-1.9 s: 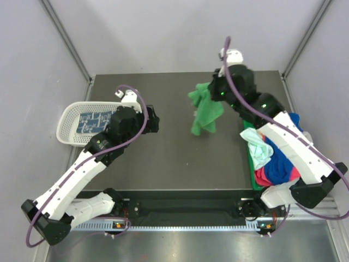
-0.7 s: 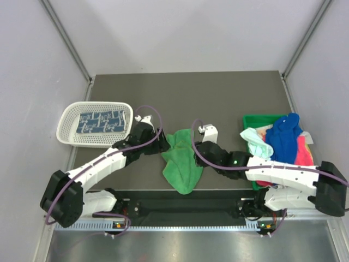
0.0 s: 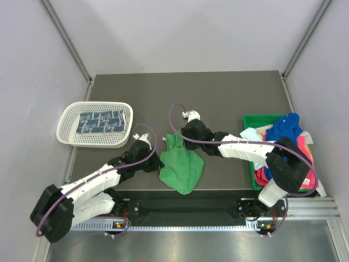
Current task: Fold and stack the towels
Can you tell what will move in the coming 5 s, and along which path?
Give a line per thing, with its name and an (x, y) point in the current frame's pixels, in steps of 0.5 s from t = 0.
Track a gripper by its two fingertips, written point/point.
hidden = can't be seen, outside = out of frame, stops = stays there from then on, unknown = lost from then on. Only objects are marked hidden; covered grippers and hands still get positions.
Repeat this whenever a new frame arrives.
robot's left gripper: (163, 166)/(164, 166) (153, 168)/(160, 166) (152, 158)/(161, 156) (161, 153)/(169, 151) (165, 154)/(165, 154) (157, 151)/(157, 151) (152, 154)/(160, 152) (159, 151)/(166, 150) (161, 152)/(165, 151) (157, 154)/(164, 154) (162, 151)/(164, 151)
robot's right gripper: (184, 143)/(190, 141) (183, 143)/(188, 141) (181, 141)/(186, 139) (182, 140)/(183, 140) (190, 134)/(190, 134) (201, 136)/(201, 136) (202, 138)/(202, 138) (202, 138)/(202, 138) (203, 138)/(203, 138) (205, 137)/(205, 137) (206, 137)/(207, 137)

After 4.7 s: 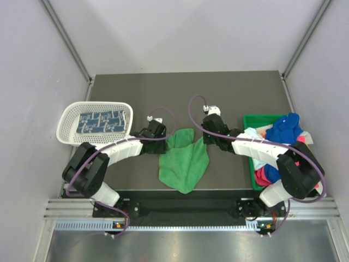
green towel: (183, 162) (183, 161) (183, 156) (185, 139) (190, 116) (195, 117) (192, 128) (189, 122) (189, 120) (189, 132) (189, 136)
robot's left gripper: (159, 152)/(165, 152) (163, 151)/(163, 151) (153, 143)/(153, 143) (155, 116)/(155, 116) (145, 94)/(145, 94) (137, 80)/(137, 80) (159, 57)/(159, 57) (159, 69)/(159, 69) (160, 76)/(160, 76) (163, 101)/(163, 101) (163, 118)/(163, 118)
robot's right gripper: (205, 136)/(205, 136) (207, 136)/(207, 136) (208, 132)/(208, 132) (216, 106)/(216, 106) (239, 77)/(239, 77) (257, 66)/(257, 66) (224, 55)/(224, 55) (214, 65)/(214, 65) (216, 72)/(216, 72) (221, 99)/(221, 99) (220, 120)/(220, 120)

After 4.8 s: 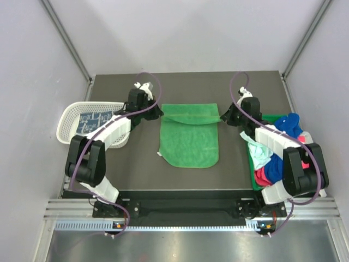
robot's left gripper: (163, 114)/(163, 114) (162, 118)/(162, 118) (160, 126)/(160, 126) (161, 137)/(166, 137) (159, 145)/(166, 144) (159, 147)/(165, 146) (161, 144)/(164, 143) (162, 143)/(162, 143) (162, 139)/(162, 139) (159, 136)/(159, 136) (158, 140)/(158, 140)
robot's right gripper: (221, 117)/(221, 117) (220, 124)/(220, 124) (220, 131)/(220, 131) (219, 135)/(219, 135) (220, 135)/(220, 135) (219, 135)/(219, 135) (219, 136)/(219, 136) (219, 135)/(219, 135) (220, 135)/(220, 135) (222, 134)/(222, 134) (221, 141)/(221, 141)

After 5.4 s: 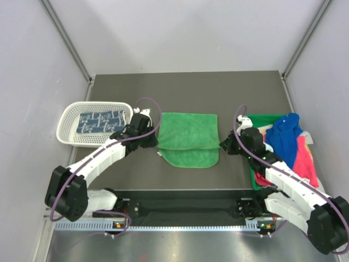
robot's left gripper: (157, 143)/(157, 143) (156, 144)/(156, 144) (156, 152)/(159, 152) (158, 137)/(162, 137) (163, 153)/(165, 153) (161, 156)/(164, 156) (157, 122)/(164, 121) (155, 116)/(165, 115) (158, 116)/(165, 115) (161, 115)/(165, 114) (164, 114)/(164, 114)
robot's right gripper: (220, 144)/(220, 144) (221, 146)/(221, 146) (219, 154)/(222, 154) (217, 146)/(221, 146) (212, 163)/(216, 163) (214, 166)/(217, 166) (216, 141)/(220, 141) (216, 120)/(220, 121) (216, 117)/(220, 118) (216, 117)/(218, 117) (217, 116)/(217, 116)

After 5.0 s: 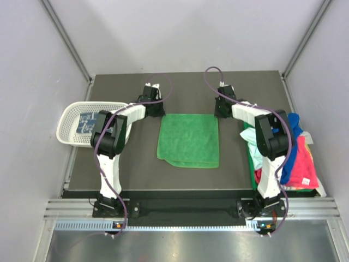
green towel: (189, 140) (191, 127) (192, 127) (191, 131) (191, 135) (191, 136) stops
robot's left gripper: (164, 114)/(164, 114) (166, 100)/(166, 100) (164, 104)/(164, 104) (162, 111)/(162, 111) (162, 126)/(162, 126) (161, 133)/(161, 133) (158, 137)/(162, 136) (161, 133)/(168, 132) (158, 139)/(166, 138) (162, 140)/(162, 139) (161, 139)/(161, 139)
robot's right gripper: (217, 116)/(217, 116) (220, 102)/(220, 102) (222, 103)/(222, 103) (223, 113)/(223, 113) (223, 133)/(223, 133) (222, 136)/(222, 136) (221, 140)/(225, 141) (217, 139)/(222, 139) (217, 140)/(223, 141) (220, 142)/(220, 142) (221, 144)/(221, 144)

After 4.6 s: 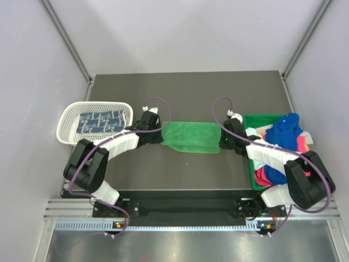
green towel: (191, 137) (192, 139) (192, 139) (191, 139) (192, 139) (191, 139) (185, 139) (170, 136) (151, 130) (131, 125) (125, 123)
robot's left gripper: (162, 140)/(162, 140) (161, 141)/(161, 141) (156, 144)/(164, 144) (156, 137)/(167, 134) (163, 136)/(173, 133) (171, 137)/(171, 137) (163, 134)/(163, 134) (149, 124)/(149, 124) (130, 117)/(130, 117) (104, 117)/(104, 117) (95, 114)/(95, 114)
robot's right gripper: (220, 143)/(220, 143) (221, 148)/(221, 148) (222, 148)/(226, 148) (214, 139)/(219, 139) (211, 139)/(216, 139) (209, 138)/(213, 138) (206, 131)/(210, 131) (205, 132)/(209, 131) (203, 133)/(207, 132) (202, 135)/(205, 134) (201, 136)/(205, 136)

